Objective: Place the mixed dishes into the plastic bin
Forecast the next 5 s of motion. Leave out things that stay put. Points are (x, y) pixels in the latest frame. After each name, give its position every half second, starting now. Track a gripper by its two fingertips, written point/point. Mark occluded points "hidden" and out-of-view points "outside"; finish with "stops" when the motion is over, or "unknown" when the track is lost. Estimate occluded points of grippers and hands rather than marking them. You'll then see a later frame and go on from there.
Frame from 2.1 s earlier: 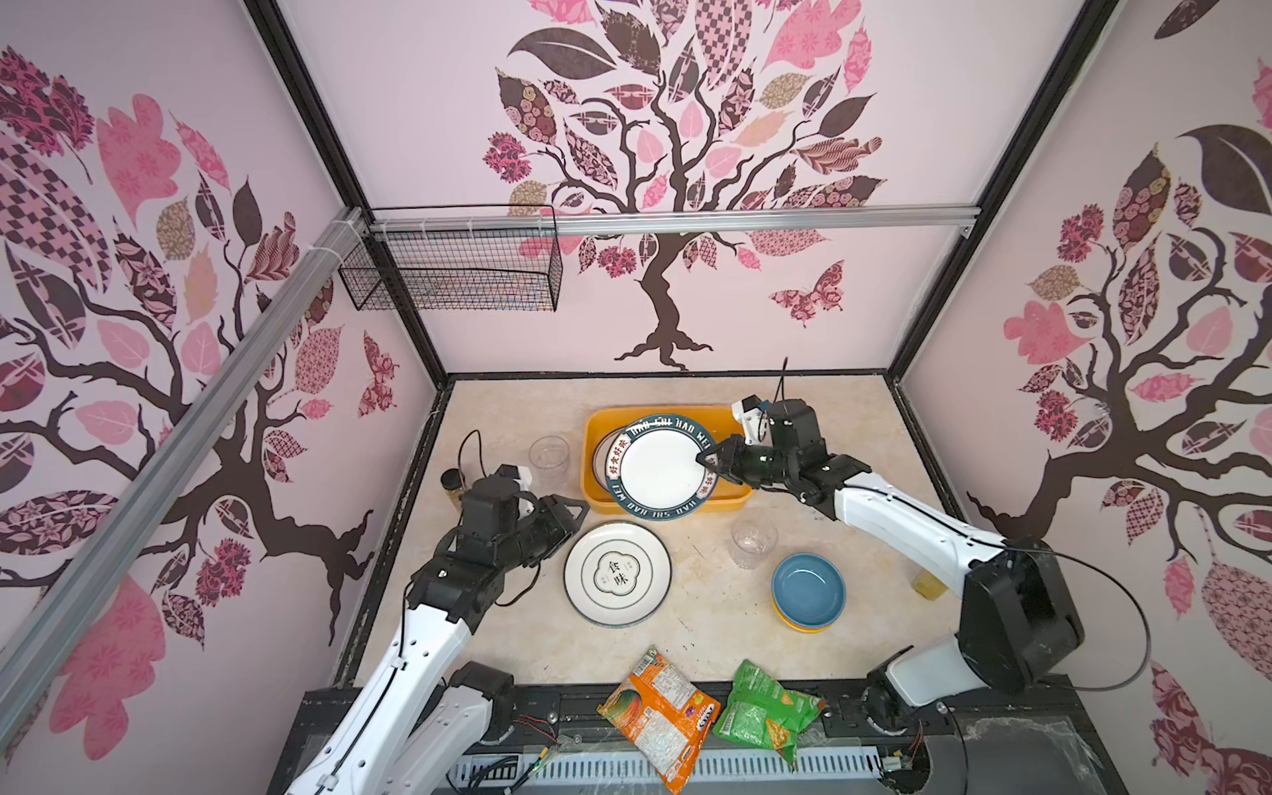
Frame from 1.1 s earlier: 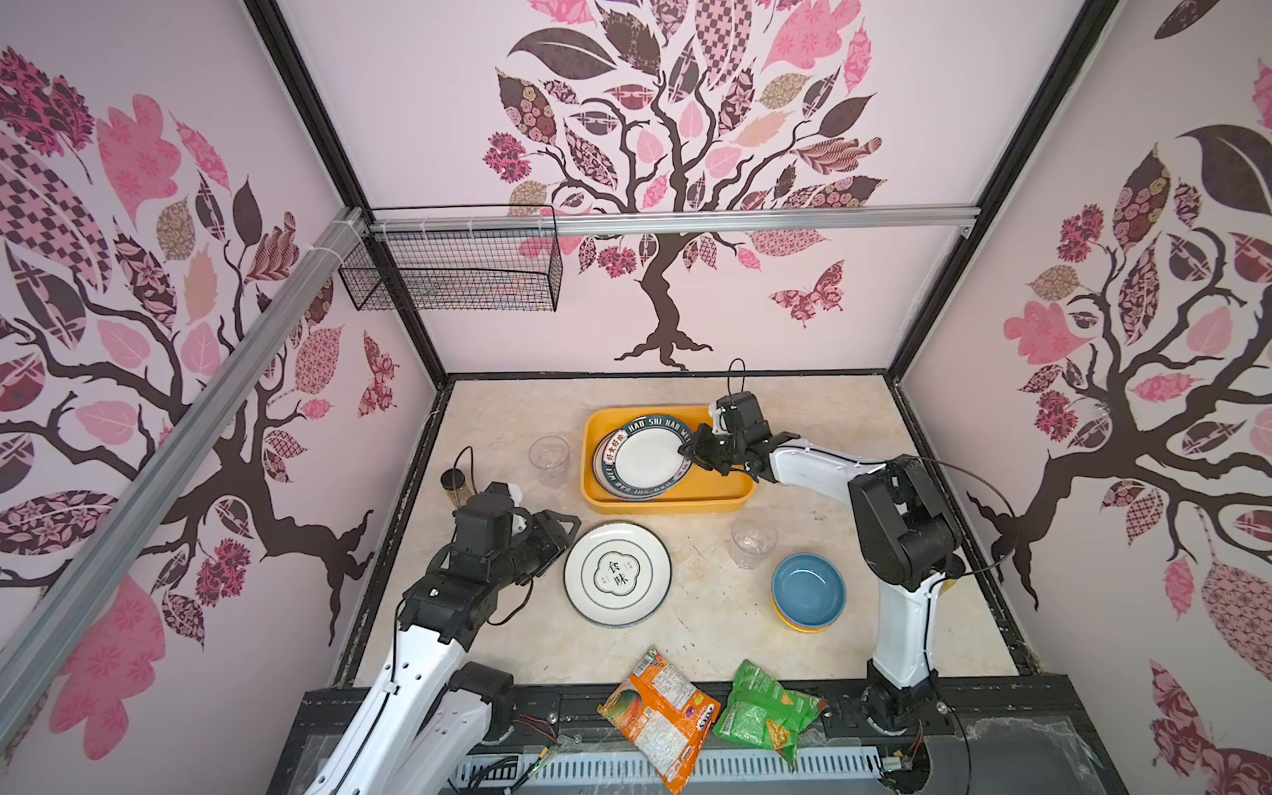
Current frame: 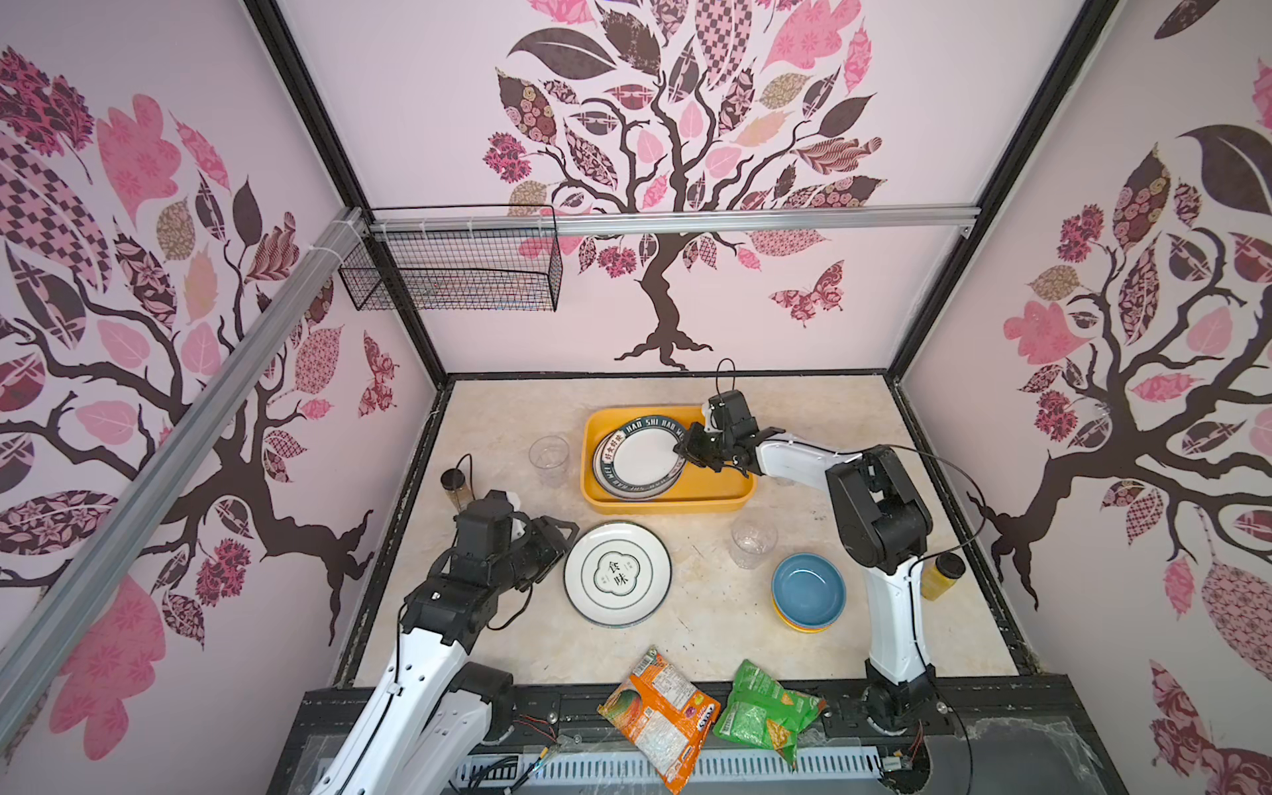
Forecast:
robot's left gripper: (563, 544)/(577, 528) (562, 547)/(576, 530) (562, 549)/(576, 533) (561, 549)/(576, 532) (562, 551)/(576, 534) (563, 550)/(577, 534) (561, 550)/(574, 533) (560, 555)/(573, 538) (560, 556)/(573, 539) (560, 559)/(573, 542) (555, 587)/(573, 569)
robot's right gripper: (675, 447)/(677, 449) (671, 448)/(678, 453) (677, 451)/(686, 456) (687, 451)/(696, 454) (697, 447)/(712, 450) (701, 445)/(719, 447) (689, 445)/(714, 450) (683, 452)/(709, 458) (668, 447)/(693, 452) (667, 452)/(692, 456) (684, 463)/(704, 464)

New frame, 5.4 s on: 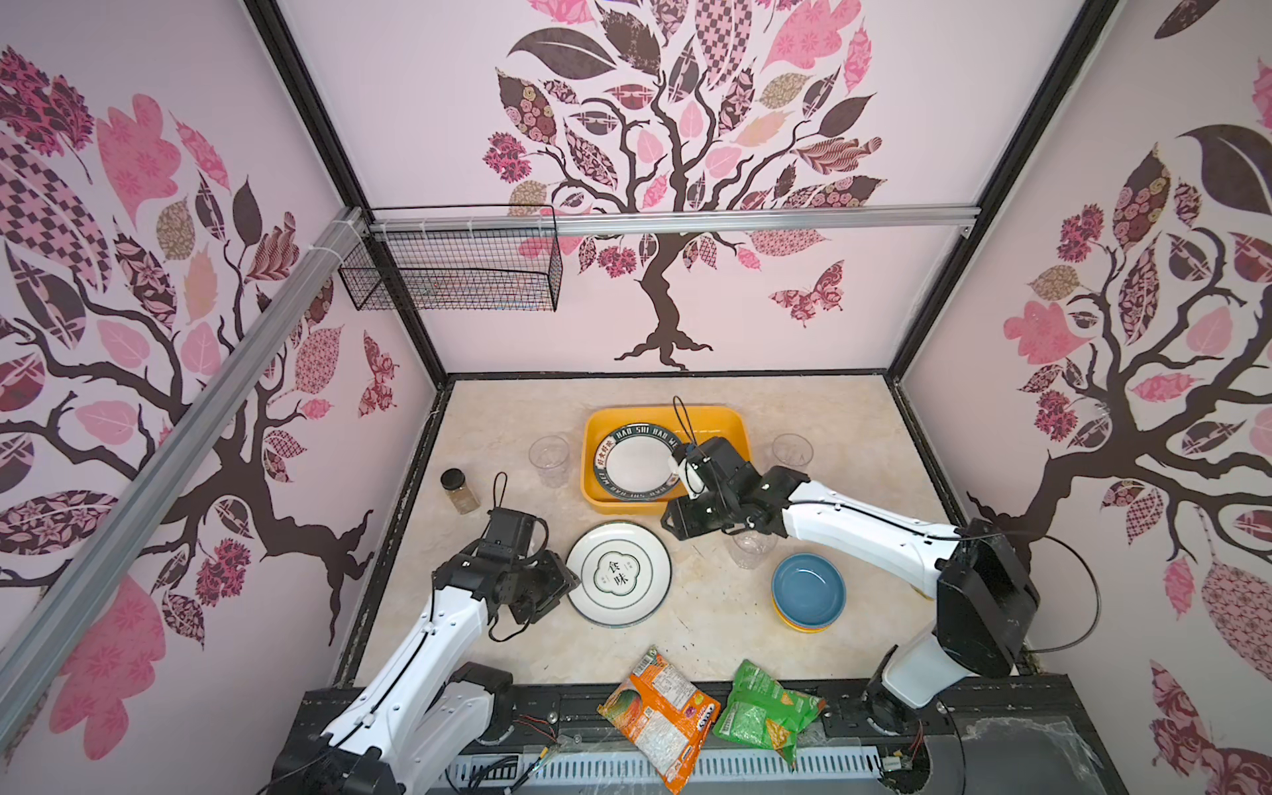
robot's left gripper: (558, 601)/(579, 582) (561, 606)/(583, 587) (565, 604)/(585, 588) (569, 602)/(587, 587) (570, 602)/(586, 588) (571, 602)/(585, 590) (568, 605)/(584, 592) (565, 609)/(581, 595) (563, 615)/(579, 602) (563, 615)/(570, 609) (563, 606)/(568, 601)
robot's right gripper: (662, 524)/(681, 518) (654, 555)/(675, 546) (650, 553)/(669, 544) (647, 555)/(666, 546) (647, 552)/(663, 544) (649, 554)/(662, 547) (647, 553)/(657, 548) (644, 557)/(653, 552) stops

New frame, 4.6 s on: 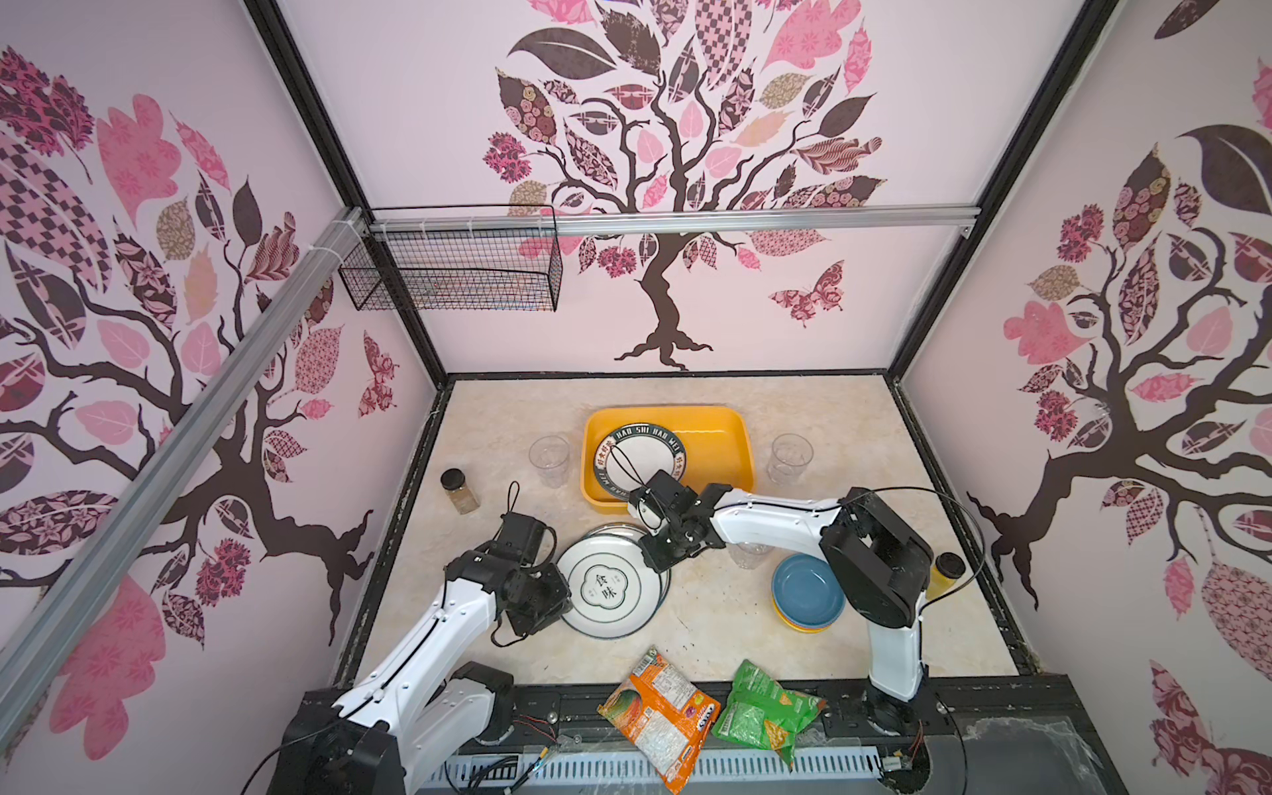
white plate with dark central emblem: (604, 586) (603, 578) (602, 556) (613, 537) (624, 517) (633, 502) (645, 478) (656, 455) stops
robot's left gripper: (563, 613)/(570, 608) (563, 600)/(567, 596) (559, 575)/(561, 573) (572, 556)/(574, 554) (585, 538)/(586, 537) (588, 531)/(591, 527) (575, 534)/(586, 519) (567, 539)/(580, 521) stops
robot's right gripper: (644, 565)/(650, 562) (644, 566)/(652, 561) (633, 540)/(645, 534) (660, 512)/(678, 509) (664, 504)/(675, 505) (668, 489)/(670, 490) (689, 464)/(691, 465) (693, 450)/(694, 451) (689, 451)/(691, 452) (685, 449)/(687, 450) (680, 446)/(685, 449)

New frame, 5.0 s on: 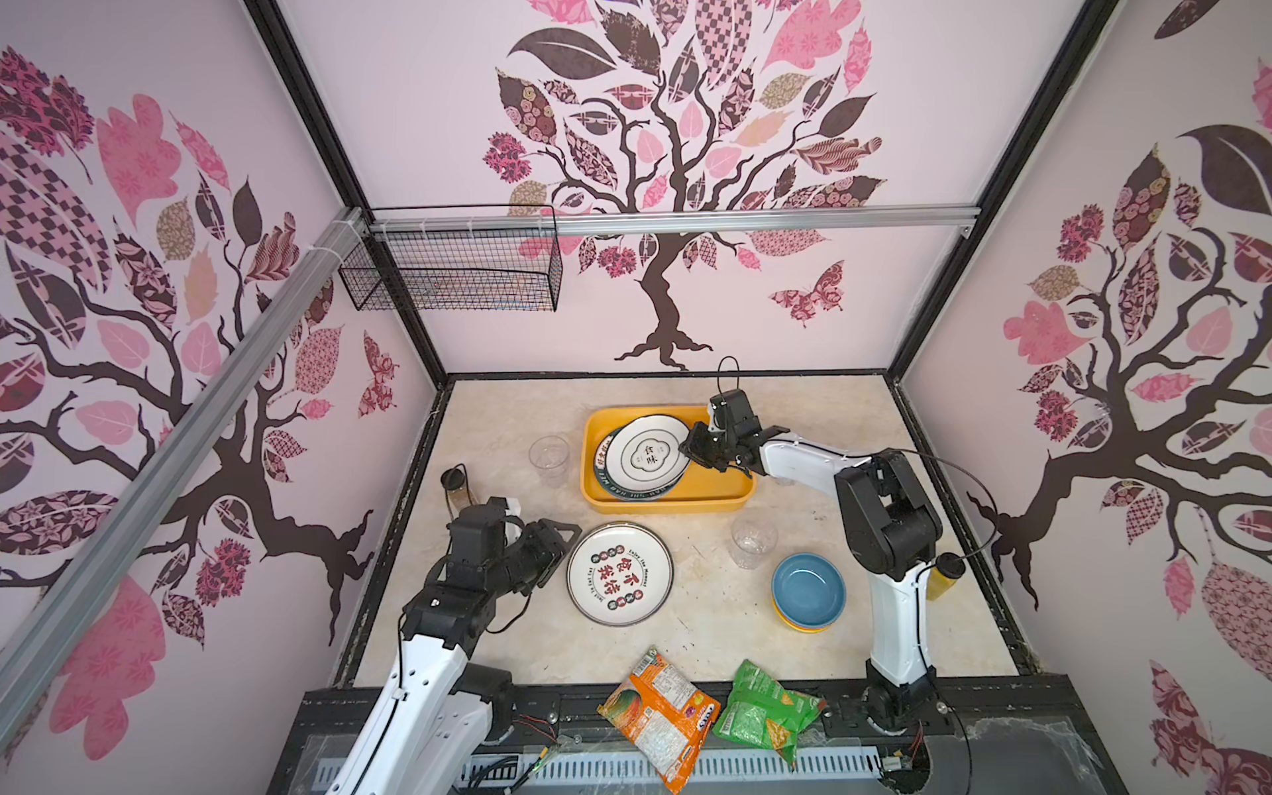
robot's left gripper: (567, 549)/(580, 530) (567, 549)/(580, 531) (568, 548)/(581, 530) (567, 551)/(581, 532) (559, 568)/(580, 542) (550, 591)/(574, 563) (562, 608)/(585, 582) (576, 596)/(588, 581) (584, 593)/(588, 588) stops
robot's right gripper: (680, 446)/(685, 449) (684, 449)/(691, 453) (683, 451)/(688, 454) (682, 454)/(692, 458) (693, 459)/(708, 464) (681, 511)/(695, 511) (664, 549)/(677, 546) (663, 548)/(675, 545) (663, 548)/(676, 545) (666, 546)/(680, 543) (670, 539)/(684, 536)

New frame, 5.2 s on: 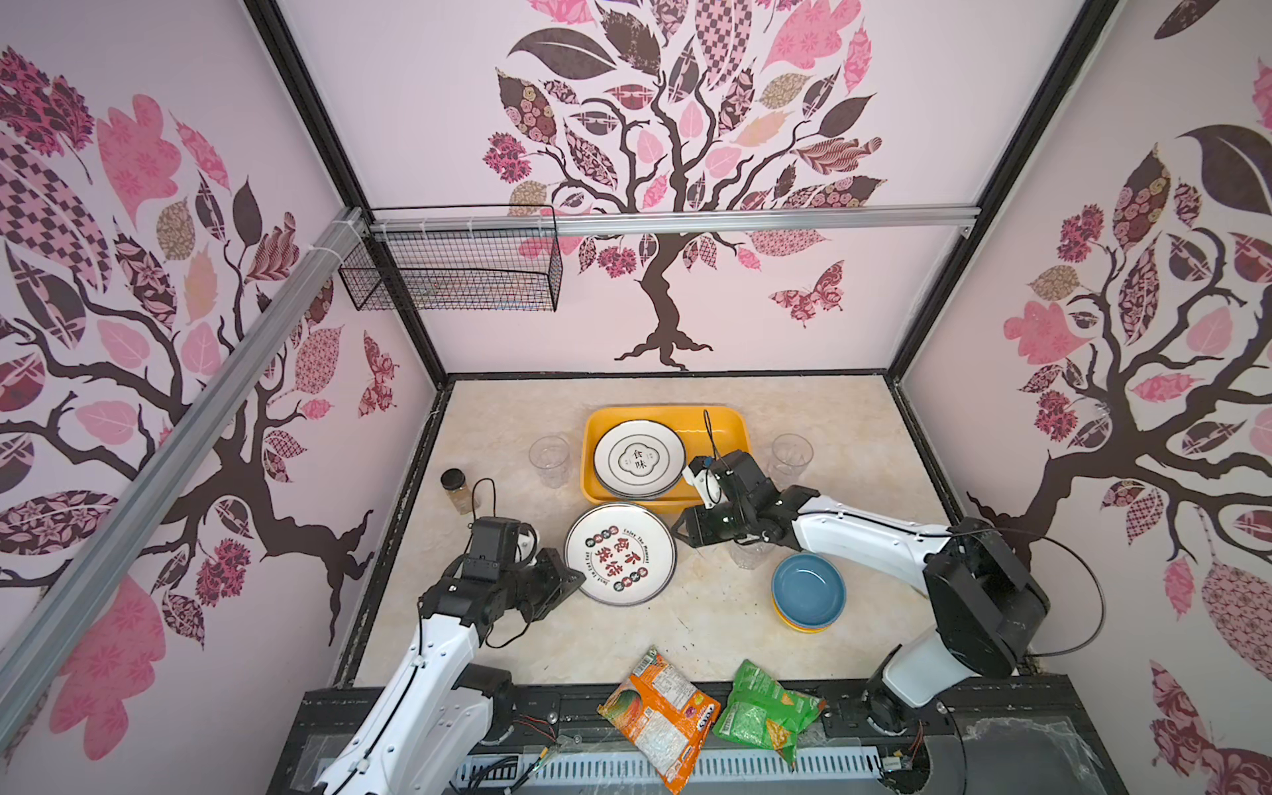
white plate with red characters: (620, 555) (626, 530) (633, 510) (640, 498) (651, 468) (656, 451) (655, 450) (653, 452) (650, 454) (645, 455) (640, 456)
robot's left gripper: (582, 581)/(584, 579) (588, 559)/(589, 557) (596, 536)/(597, 535) (602, 530)/(603, 529) (589, 529)/(598, 514) (581, 533)/(592, 517) stops
robot's right gripper: (672, 532)/(687, 529) (682, 499)/(699, 500) (673, 494)/(685, 497) (678, 487)/(679, 487) (691, 466)/(693, 467) (694, 445)/(696, 446) (690, 448)/(692, 450) stops

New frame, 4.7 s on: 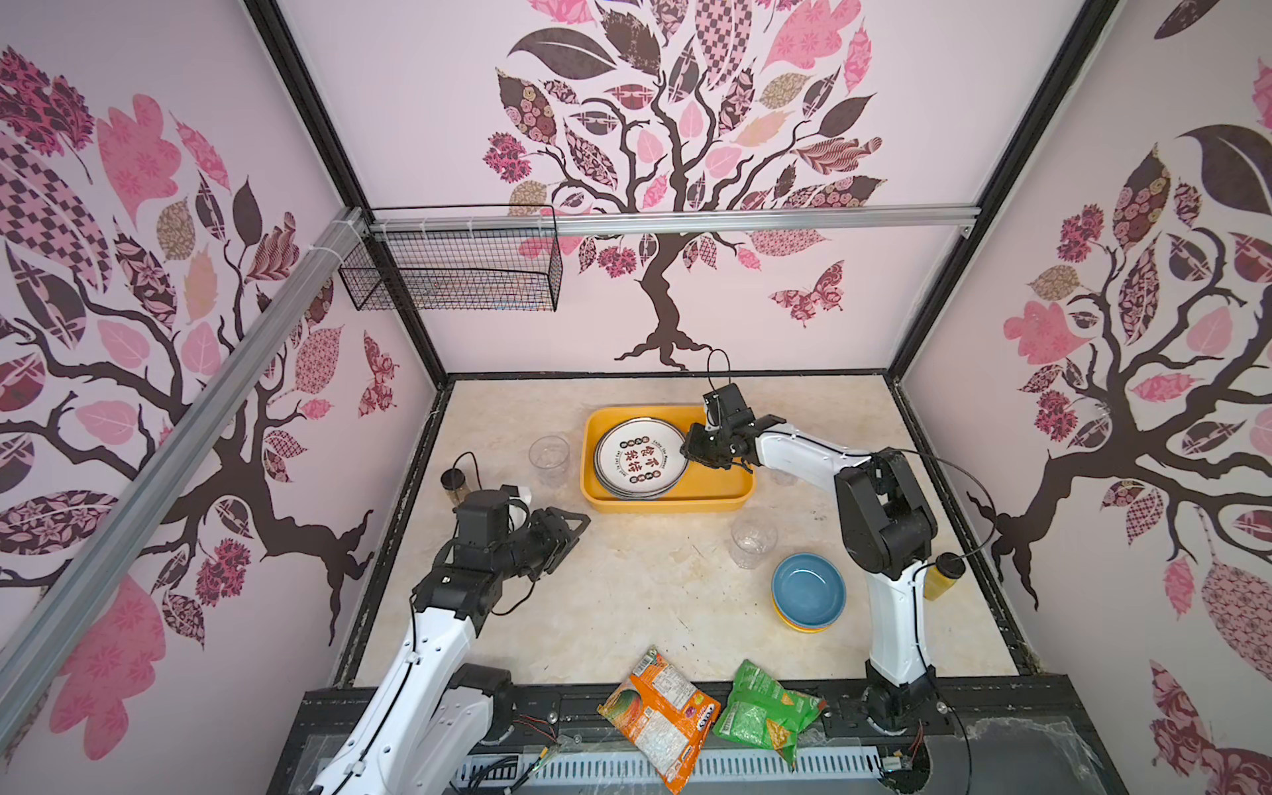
blue bowl: (807, 590) (807, 590) (807, 590) (807, 590) (807, 590) (807, 590) (807, 590) (805, 586) (807, 583) (812, 568) (803, 533)
robot's left gripper: (577, 537)/(589, 520) (577, 538)/(592, 516) (582, 543)/(603, 518) (611, 527)/(638, 511) (649, 530)/(677, 526) (654, 536)/(684, 537) (655, 532)/(684, 533) (657, 532)/(685, 532) (657, 537)/(684, 536) (659, 535)/(686, 534) (651, 518)/(679, 516)
robot's right gripper: (680, 449)/(691, 454) (684, 454)/(699, 459) (703, 450)/(727, 456) (741, 465)/(771, 472) (806, 502)/(838, 512) (827, 564)/(857, 576) (833, 587)/(852, 594) (837, 589)/(845, 592) (841, 594)/(844, 595) (846, 578)/(849, 579) (841, 540)/(845, 541)

